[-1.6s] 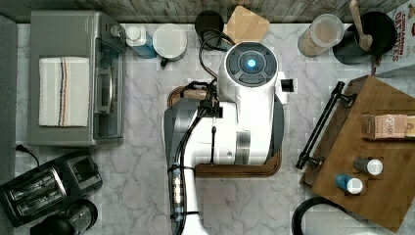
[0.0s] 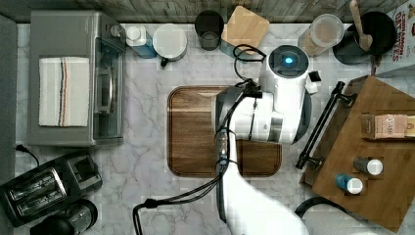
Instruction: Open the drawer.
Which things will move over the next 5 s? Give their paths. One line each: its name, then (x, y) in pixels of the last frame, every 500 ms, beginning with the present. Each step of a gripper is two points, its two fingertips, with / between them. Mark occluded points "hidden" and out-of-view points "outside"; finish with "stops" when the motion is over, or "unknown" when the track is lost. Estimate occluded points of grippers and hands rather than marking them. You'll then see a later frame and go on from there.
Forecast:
wooden drawer with black handle: (355, 145) (355, 145) (355, 145) (355, 145) (355, 145) (355, 145) (355, 145) (355, 145) (355, 145) (353, 144) (346, 140)
gripper: (281, 115)/(256, 101) (313, 122)/(288, 106) (344, 125)/(317, 109) (345, 123)/(319, 107) (341, 119)/(316, 104) (337, 120)/(312, 105) (329, 124)/(305, 110) (324, 124)/(300, 112) (323, 125)/(299, 112) (318, 122)/(295, 108) (309, 117)/(287, 103)

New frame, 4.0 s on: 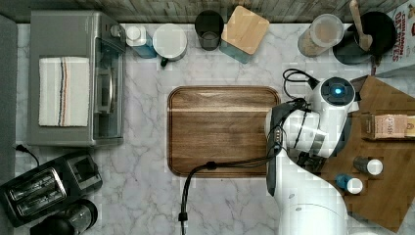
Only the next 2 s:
wooden drawer with black handle: (355, 145) (353, 144) (346, 140) (330, 131) (314, 122)
gripper: (323, 125)/(299, 112) (318, 122)/(295, 108) (309, 117)/(287, 103) (292, 108)/(272, 93) (274, 98)/(253, 84)

